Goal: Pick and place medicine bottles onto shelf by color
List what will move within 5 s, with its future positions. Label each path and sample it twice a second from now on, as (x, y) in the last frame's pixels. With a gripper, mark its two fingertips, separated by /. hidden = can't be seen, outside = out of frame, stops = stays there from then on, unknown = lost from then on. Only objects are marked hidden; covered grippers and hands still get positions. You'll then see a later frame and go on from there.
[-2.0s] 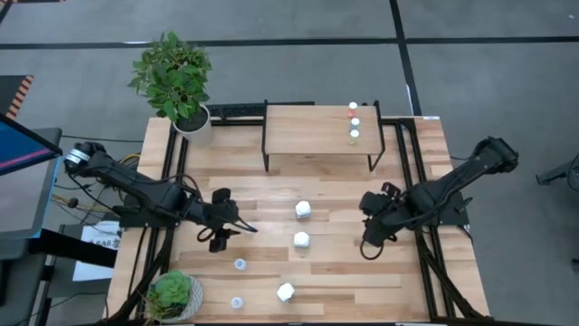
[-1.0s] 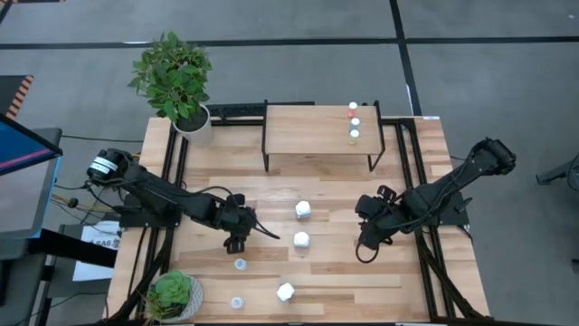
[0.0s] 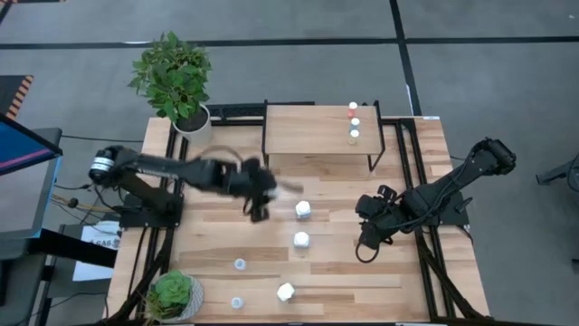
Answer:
light blue bottle: (271, 193) (299, 120) hidden hidden hidden hidden (284, 114) stops
robot's left gripper: (273, 188)/(275, 194) (297, 118)/(300, 123) (285, 109)/(288, 114) (283, 108)/(287, 115) (286, 101)/(293, 111) (284, 120)/(289, 132) (273, 161)/(274, 176) (246, 198)/(245, 214) (229, 235)/(229, 250) (227, 254)/(227, 269) (236, 257)/(236, 272)
robot's right gripper: (360, 224)/(365, 212) (360, 224)/(364, 211) (360, 224)/(364, 211) (360, 224)/(364, 211) (360, 224)/(364, 211) (361, 226)/(365, 213) (366, 238)/(369, 225) (360, 245)/(363, 232) (361, 251)/(363, 237) stops

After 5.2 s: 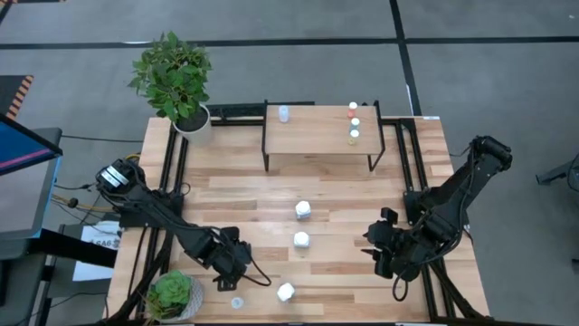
robot's left gripper: (241, 256)/(240, 271) (242, 257)/(242, 272) (242, 262)/(242, 268) (260, 250)/(259, 257) (292, 181)/(293, 188) (280, 129)/(284, 134) (278, 123)/(282, 126) (278, 121)/(283, 125) (282, 128)/(287, 132) stops

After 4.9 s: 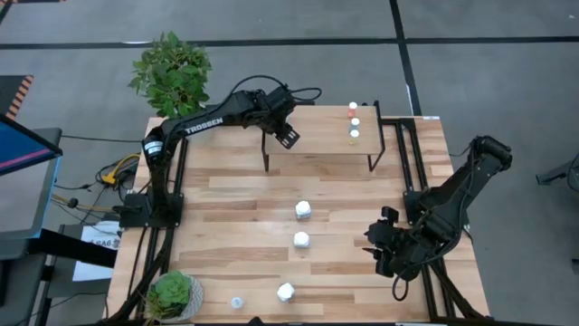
robot's left gripper: (280, 126)/(287, 132) (286, 119)/(292, 125) (279, 138)/(284, 145) (285, 136)/(290, 143) (286, 134)/(291, 141) (282, 132)/(287, 139) (285, 140)/(289, 147) (270, 182)/(272, 192) (250, 240)/(248, 252) (237, 290)/(236, 303) (240, 306)/(239, 318)

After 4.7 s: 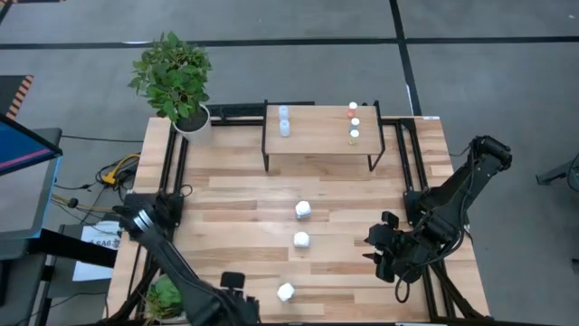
robot's left gripper: (238, 305)/(236, 318) (241, 302)/(240, 314) (234, 286)/(232, 298) (227, 278)/(225, 290) (219, 260)/(219, 271) (238, 290)/(239, 302) (237, 291)/(239, 306) (237, 295)/(238, 312) stops

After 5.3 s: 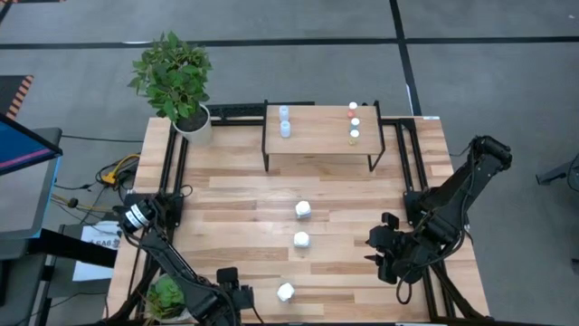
robot's left gripper: (238, 294)/(239, 310) (238, 298)/(239, 309) (247, 295)/(247, 303) (277, 233)/(277, 241) (282, 156)/(285, 162) (280, 140)/(284, 145) (283, 140)/(287, 145) (283, 138)/(287, 143) (281, 136)/(288, 145) (282, 126)/(290, 135) (283, 138)/(289, 148)

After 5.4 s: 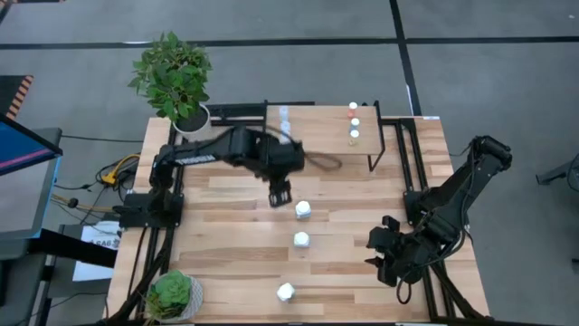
white square bottle: (286, 292) (286, 292) (286, 292) (288, 291) (299, 281) (309, 272) (318, 269) (318, 269) (318, 269) (320, 266) (327, 259)
white square bottle: (301, 241) (301, 241) (301, 241) (301, 241) (301, 241) (301, 241) (302, 239) (304, 232) (306, 227) stops
robot's left gripper: (284, 172)/(287, 185) (272, 215)/(270, 229) (255, 241)/(252, 254) (261, 280)/(261, 294) (276, 289)/(279, 302) (294, 258)/(299, 270) (300, 252)/(304, 264) (305, 236)/(310, 248) (302, 275)/(305, 287) (310, 273)/(314, 284) (321, 250)/(325, 261)
robot's right gripper: (365, 262)/(367, 248) (353, 259)/(355, 246) (340, 262)/(343, 248) (348, 262)/(350, 249) (353, 262)/(355, 248) (355, 264)/(356, 250) stops

